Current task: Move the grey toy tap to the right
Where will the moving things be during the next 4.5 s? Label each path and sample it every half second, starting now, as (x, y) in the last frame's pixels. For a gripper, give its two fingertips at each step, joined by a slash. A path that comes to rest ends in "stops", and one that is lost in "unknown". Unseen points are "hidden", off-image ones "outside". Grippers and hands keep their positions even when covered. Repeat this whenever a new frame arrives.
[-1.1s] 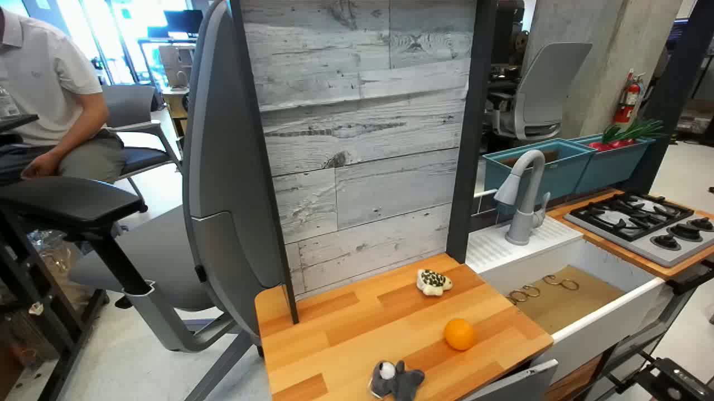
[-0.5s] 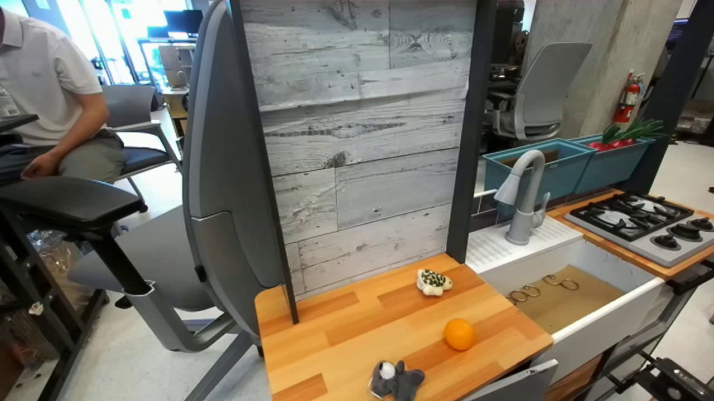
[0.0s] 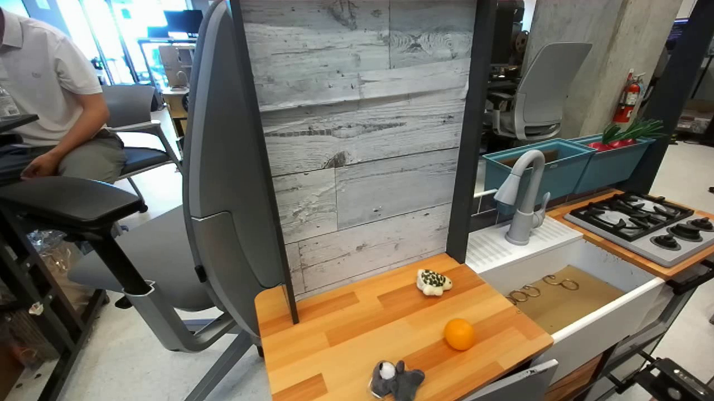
grey toy tap: (523, 196) (523, 196) (523, 196) (523, 196) (523, 196) (523, 196) (523, 196) (524, 196) (528, 197) (539, 196)
black robot gripper: outside outside (574, 142)/(620, 127) (503, 169)/(548, 160) (498, 188)/(532, 179) (491, 198)/(505, 194) (485, 192)/(493, 193) (489, 188)/(497, 191) (503, 189)/(511, 193) (542, 200)/(550, 204)

